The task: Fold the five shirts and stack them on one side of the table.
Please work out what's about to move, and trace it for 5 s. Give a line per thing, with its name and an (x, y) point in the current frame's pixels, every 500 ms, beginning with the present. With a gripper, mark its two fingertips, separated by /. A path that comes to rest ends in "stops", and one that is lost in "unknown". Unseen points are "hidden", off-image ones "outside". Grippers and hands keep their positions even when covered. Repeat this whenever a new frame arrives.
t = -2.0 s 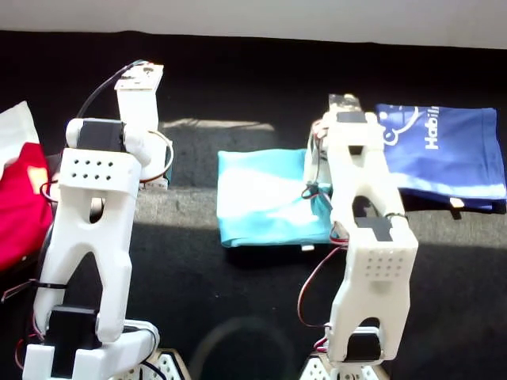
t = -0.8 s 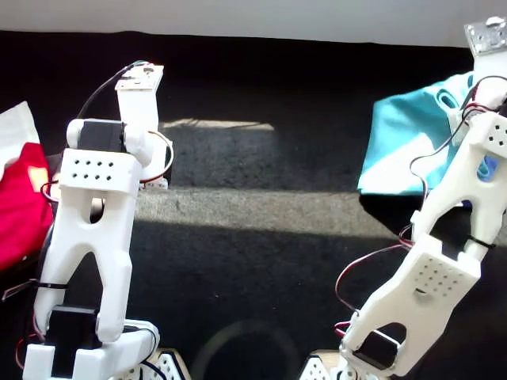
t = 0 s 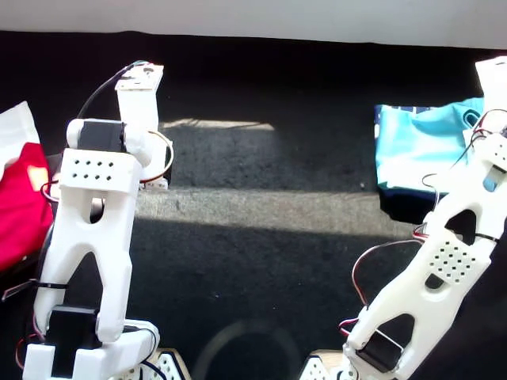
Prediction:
red printed shirt: (21, 207) (21, 207) (21, 207) (21, 207) (21, 207) (21, 207) (33, 206) (86, 213) (160, 226) (207, 232) (215, 228)
left gripper: (145, 188)/(162, 187) (143, 188)/(161, 187) outside outside outside outside (68, 174)/(75, 174) (100, 173)/(107, 174) (152, 171)/(159, 174) (160, 183)/(169, 186) (102, 216)/(116, 215)
right gripper: (477, 131)/(485, 133) (487, 145)/(504, 150) (484, 142)/(503, 148) (482, 135)/(502, 142) (457, 142)/(483, 150) (423, 185)/(459, 191) (407, 213)/(454, 211) (395, 220)/(445, 212) (379, 226)/(426, 216) (361, 226)/(400, 216) (337, 218)/(364, 211)

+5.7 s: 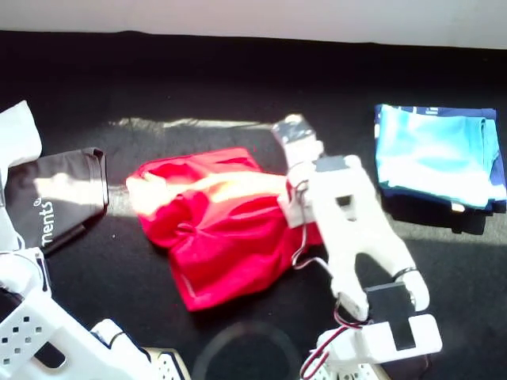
red printed shirt: (225, 222) (253, 213) (259, 211) (259, 211) (259, 211) (259, 211) (261, 209) (265, 205) (276, 211) (284, 215) (285, 215)
left gripper: (21, 262)/(40, 255) (46, 267)/(66, 262) (63, 263)/(83, 260) (67, 261)/(86, 258) (67, 260)/(86, 258) (68, 262)/(88, 260) (68, 262)/(88, 260) (71, 256)/(91, 254) (123, 225)/(143, 227) (166, 201)/(186, 204) (177, 201)/(194, 203)
right gripper: (305, 207)/(314, 203) (340, 176)/(348, 174) (317, 208)/(340, 195) (276, 261)/(301, 238) (261, 283)/(280, 258) (261, 283)/(273, 264) (263, 274)/(269, 268) (317, 243)/(324, 239) (358, 251)/(366, 248) (391, 258)/(399, 256) (388, 258)/(396, 256)

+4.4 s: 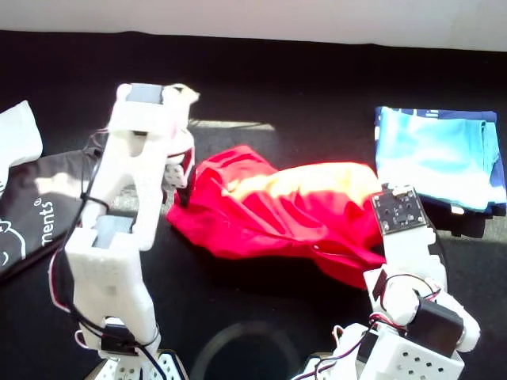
red printed shirt: (284, 215) (285, 215) (286, 216) (287, 215) (284, 208) (285, 209) (285, 210) (285, 210) (285, 210) (283, 201) (279, 178)
left gripper: (164, 201)/(184, 205) (174, 200)/(193, 202) (189, 205)/(198, 206) (189, 198)/(196, 200) (180, 182)/(187, 185) (174, 204)/(182, 205) (175, 203)/(195, 207) (175, 203)/(197, 207) (176, 206)/(192, 208) (167, 190)/(174, 191) (139, 146)/(145, 147)
right gripper: (391, 258)/(399, 256) (389, 258)/(397, 256) (386, 259)/(394, 257) (386, 260)/(394, 257) (395, 237)/(403, 236) (395, 231)/(402, 229) (394, 231)/(402, 229) (394, 231)/(402, 230) (394, 231)/(402, 230) (398, 206)/(407, 204) (410, 144)/(419, 141)

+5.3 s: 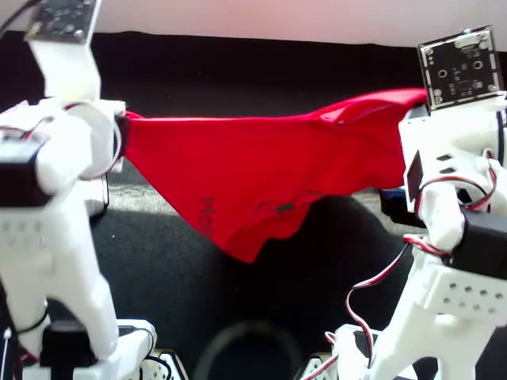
red printed shirt: (276, 165) (281, 170) (281, 180) (279, 200) (275, 228) (267, 224) (255, 199) (246, 180) (244, 188) (244, 198) (246, 204)
left gripper: (121, 120)/(128, 121) (81, 123)/(92, 122) (40, 131)/(51, 129) (16, 149)/(27, 145) (5, 172)/(15, 168) (24, 159)/(33, 156) (63, 122)/(71, 121) (99, 95)/(106, 96) (115, 114)/(122, 115) (123, 137)/(131, 138) (126, 144)/(133, 145)
right gripper: (417, 106)/(426, 103) (446, 82)/(458, 76) (469, 82)/(486, 71) (482, 101)/(499, 90) (487, 132)/(503, 125) (455, 126)/(470, 120) (399, 94)/(411, 89) (350, 71)/(360, 68) (334, 89)/(343, 87) (329, 116)/(337, 114) (344, 117)/(353, 116)

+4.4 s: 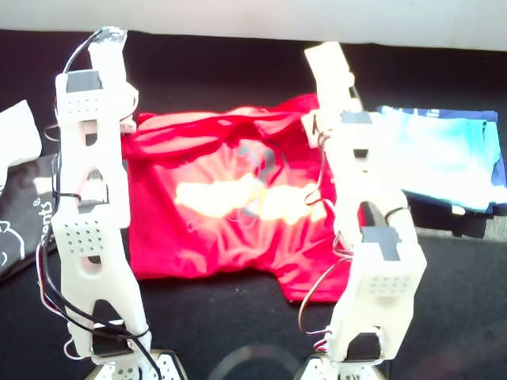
red printed shirt: (244, 197) (245, 203) (249, 215) (253, 221) stops
left gripper: (123, 135)/(131, 136) (125, 143)/(133, 143) (122, 185)/(130, 187) (122, 241)/(129, 243) (126, 262)/(134, 264) (126, 262)/(134, 264) (119, 254)/(143, 259) (131, 225)/(150, 228) (144, 197)/(157, 197) (142, 186)/(150, 186) (136, 177)/(143, 178)
right gripper: (326, 116)/(334, 113) (341, 117)/(349, 115) (351, 146)/(360, 144) (360, 203)/(369, 199) (357, 238)/(366, 235) (353, 264)/(362, 259) (349, 265)/(379, 246) (346, 224)/(374, 210) (342, 182)/(370, 173) (344, 175)/(372, 166) (348, 169)/(379, 161)

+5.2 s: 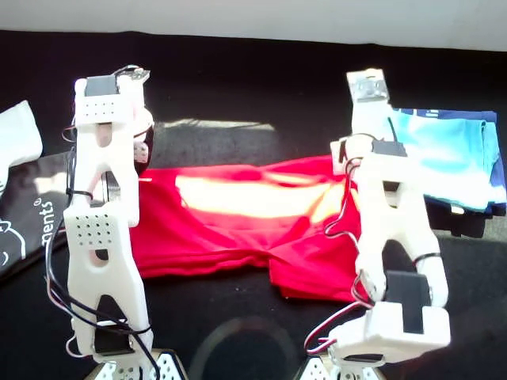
left gripper: (133, 174)/(140, 175) (133, 179)/(141, 180) (129, 187)/(141, 187) (125, 193)/(138, 194) (122, 210)/(136, 211) (129, 244)/(146, 245) (134, 262)/(154, 263) (132, 266)/(154, 267) stops
right gripper: (350, 167)/(381, 158) (337, 178)/(363, 170) (338, 183)/(359, 176) (342, 184)/(363, 178) (338, 188)/(363, 181) (328, 231)/(356, 218) (320, 270)/(350, 250) (315, 278)/(345, 254) (303, 287)/(326, 261) (297, 292)/(309, 277) (297, 280)/(304, 272)

